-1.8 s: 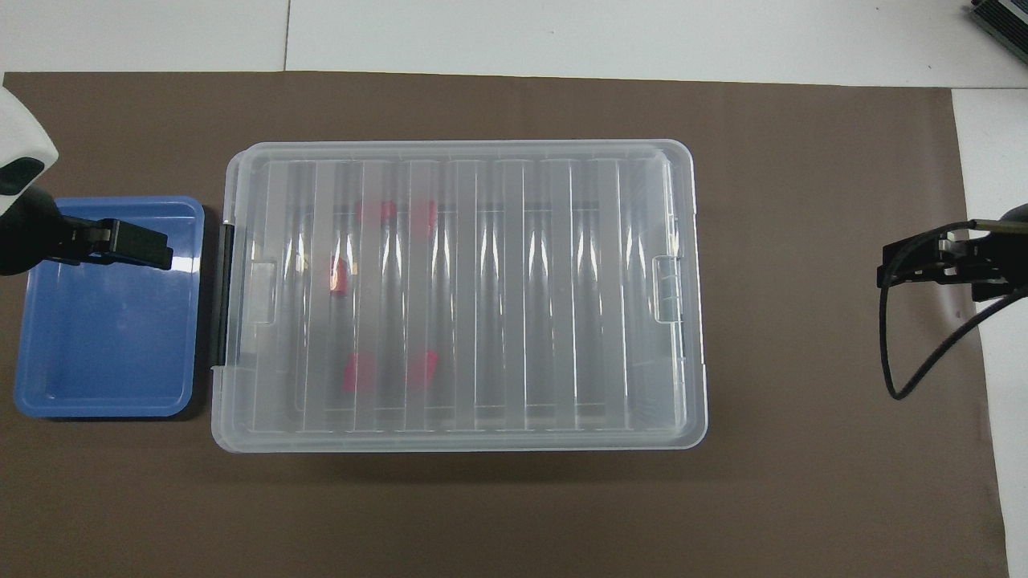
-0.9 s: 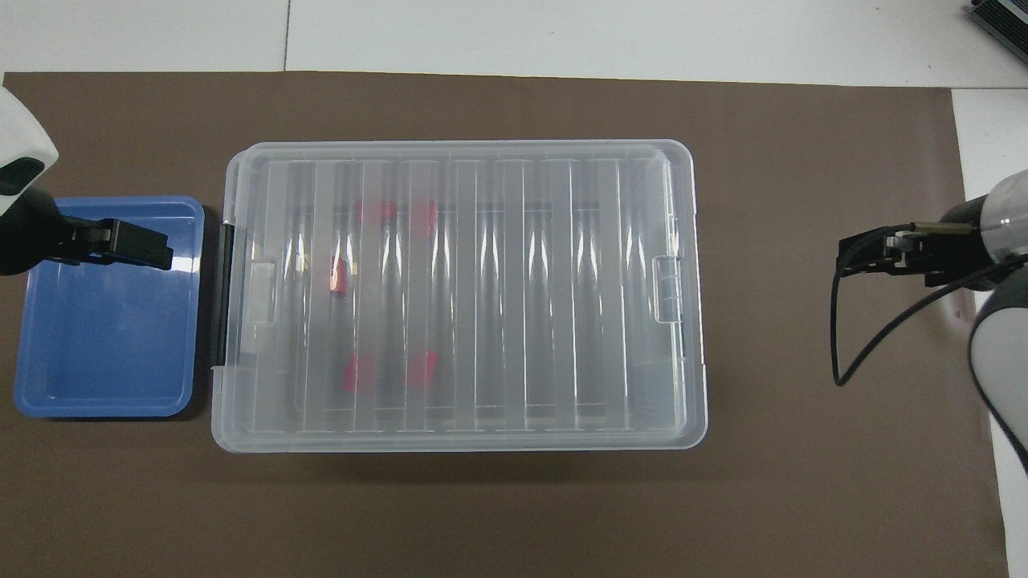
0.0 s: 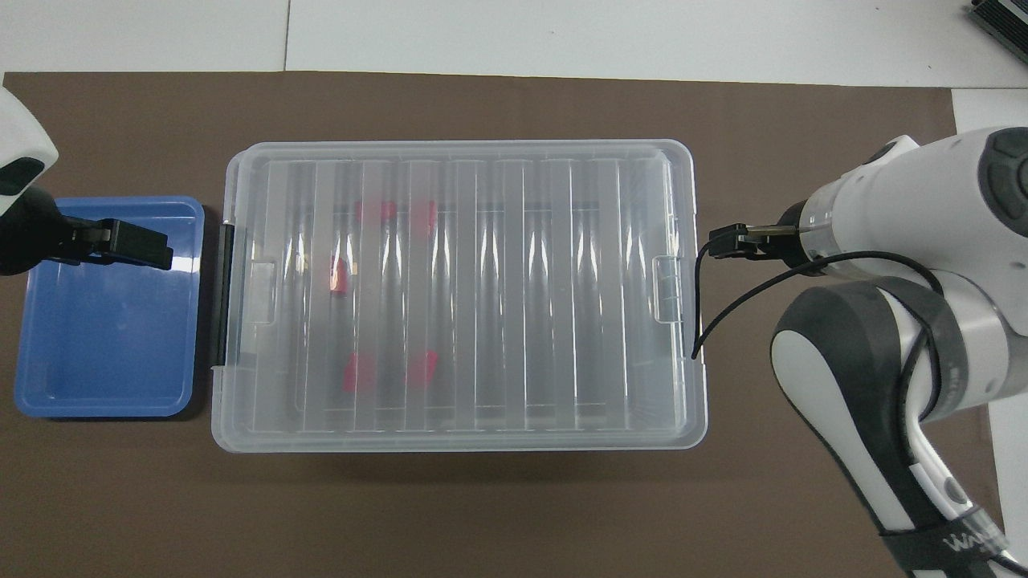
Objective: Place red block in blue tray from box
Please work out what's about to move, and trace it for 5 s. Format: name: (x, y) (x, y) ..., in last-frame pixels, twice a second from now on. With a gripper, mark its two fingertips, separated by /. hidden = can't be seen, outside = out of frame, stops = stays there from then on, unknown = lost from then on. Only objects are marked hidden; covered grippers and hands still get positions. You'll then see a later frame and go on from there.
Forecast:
clear plastic lid: (459, 294) (459, 294) (459, 294) (459, 294) (518, 294) (593, 294) (622, 294) (636, 294) stops
robot's left gripper: (161, 256)/(74, 253) (153, 251)/(62, 250) (171, 250)/(81, 253) (201, 239)/(114, 251) (213, 236)/(129, 249) (248, 215)/(168, 226) (308, 218)/(240, 237) (327, 244)/(266, 269) (344, 248)/(285, 268) (352, 254)/(292, 265) (358, 259)/(300, 267)
robot's right gripper: (792, 250)/(723, 247) (751, 248)/(686, 246) (748, 262)/(684, 260) (752, 264)/(688, 261) (800, 265)/(736, 261) (877, 272)/(814, 269) (903, 275)/(839, 270) (925, 275)/(861, 274) (927, 263)/(860, 263) (901, 267)/(827, 265) (943, 252)/(856, 247)

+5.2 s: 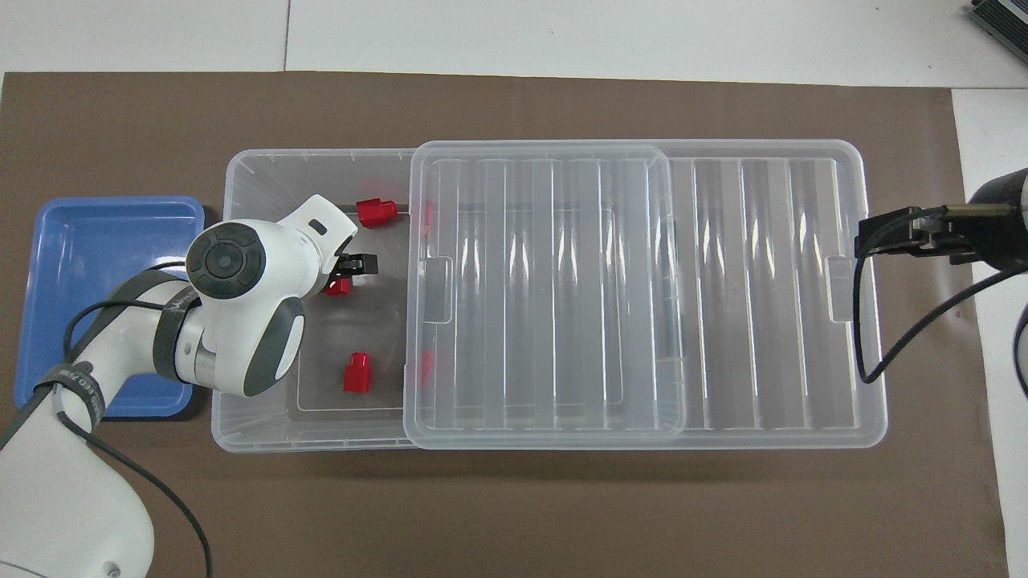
red block: (336, 276) (336, 276) (336, 276) (336, 276) (336, 276) (336, 276) (336, 276) (335, 276) (330, 273) (314, 269) (280, 266)
robot's left gripper: (360, 262)/(303, 266) (360, 261)/(303, 262) (359, 260)/(303, 260) (357, 260)/(306, 260) (347, 260)/(319, 260) (343, 260)/(323, 260) (343, 260)/(323, 260) (343, 260)/(323, 260) (340, 253)/(319, 253) (326, 248)/(303, 248) (293, 249)/(268, 250)
robot's right gripper: (952, 250)/(863, 245) (956, 280)/(866, 275) (967, 281)/(877, 275) stops

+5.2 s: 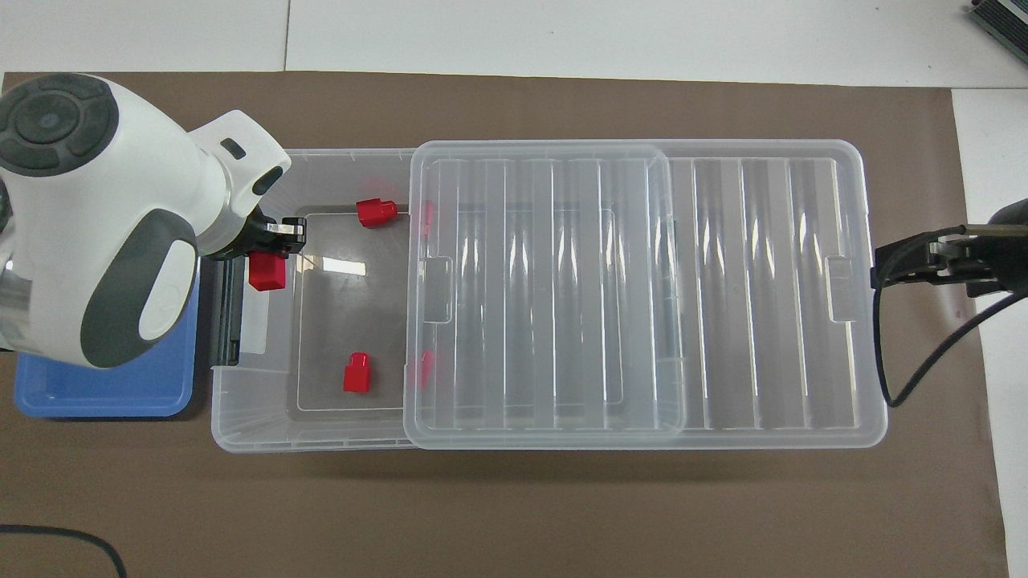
clear plastic lid: (642, 294) (642, 294) (642, 294) (642, 294) (642, 294) (642, 294) (642, 294) (636, 294) (597, 294) (545, 294) (505, 294)
red block: (268, 265) (155, 262) (41, 261) (24, 258) (59, 264) (95, 276) (113, 278) (128, 280) (136, 283) stops
robot's left gripper: (283, 247)/(256, 247) (165, 242)/(136, 240) (37, 243)/(7, 237) (40, 238)/(11, 232) (75, 246)/(50, 242) (109, 258)/(86, 256) (129, 261)/(107, 261) (133, 263)/(112, 264) (143, 268)/(122, 268) (143, 267)/(122, 268) (159, 269)/(105, 270)
robot's right gripper: (970, 282)/(879, 275) (970, 282)/(879, 275) (970, 282)/(879, 275) (970, 282)/(879, 275) (972, 277)/(886, 266) (954, 283)/(922, 277) (931, 265)/(930, 265) (892, 256)/(891, 256) (829, 261)/(828, 261) (784, 278)/(783, 278) (745, 285)/(744, 285)

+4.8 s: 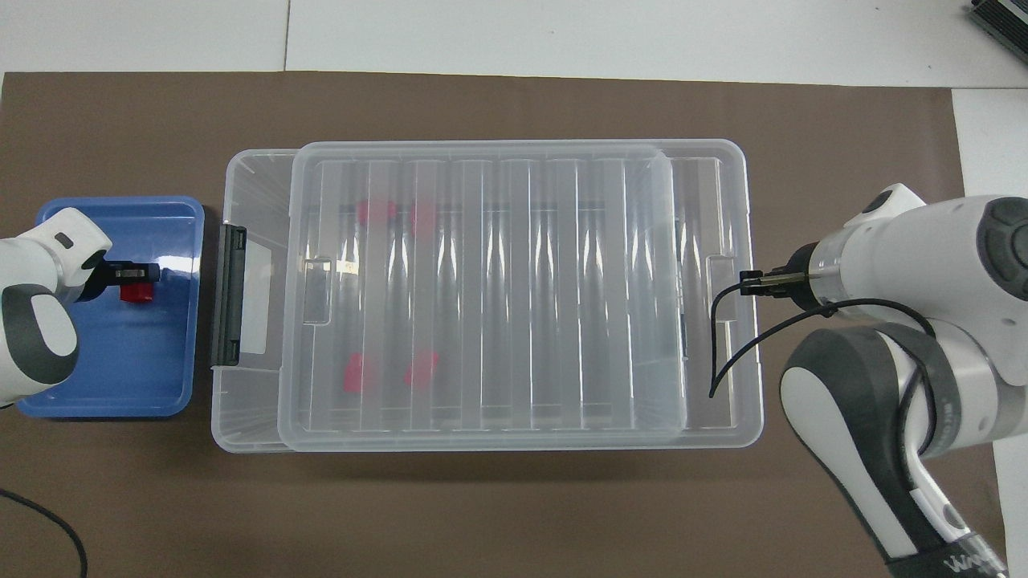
clear plastic lid: (519, 294) (490, 294) (467, 294) (459, 294) stops
robot's left gripper: (150, 268)/(117, 269) (160, 269)/(103, 270) (161, 266)/(103, 266) (122, 274)/(58, 272) (113, 285)/(29, 292) (143, 293)/(55, 302) (183, 303)/(96, 317) (203, 287)/(120, 300) (198, 277)/(112, 289) (187, 276)/(100, 289) (178, 276)/(91, 290)
robot's right gripper: (757, 283)/(756, 283) (724, 290)/(724, 290) (708, 295)/(707, 295) (708, 294)/(707, 294) (804, 278)/(784, 276) (919, 277)/(841, 261) (970, 280)/(879, 264) (960, 271)/(868, 256) stops

